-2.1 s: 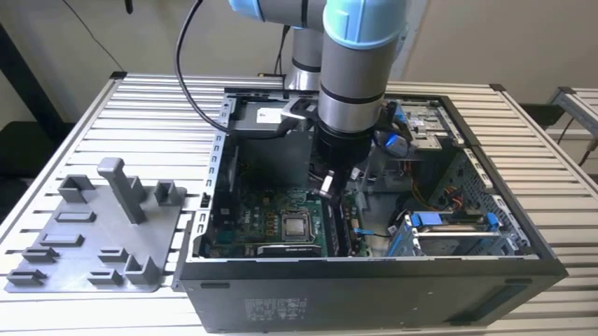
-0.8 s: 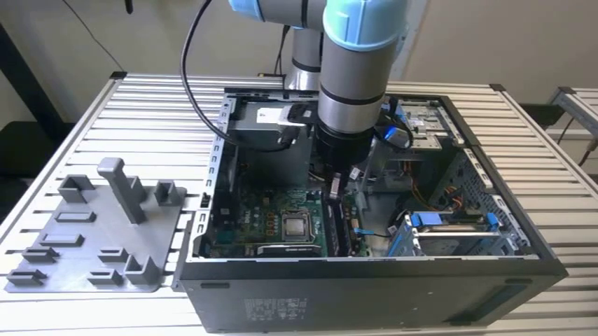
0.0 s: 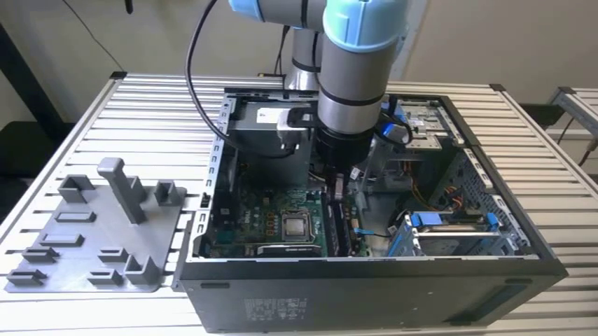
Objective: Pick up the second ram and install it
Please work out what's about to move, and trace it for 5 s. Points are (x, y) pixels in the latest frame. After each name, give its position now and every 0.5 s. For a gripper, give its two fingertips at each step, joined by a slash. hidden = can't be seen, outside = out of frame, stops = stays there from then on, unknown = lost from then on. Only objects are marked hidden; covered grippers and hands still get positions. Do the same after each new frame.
gripper: (333, 202)/(333, 203) (333, 202)/(333, 203) (332, 203)/(332, 203) (330, 206)/(330, 206) (329, 210)/(329, 210) (331, 212)/(331, 212) (333, 214)/(333, 214) (335, 215)/(335, 215) (335, 215)/(335, 215) (334, 217)/(334, 217) (333, 220)/(333, 220)

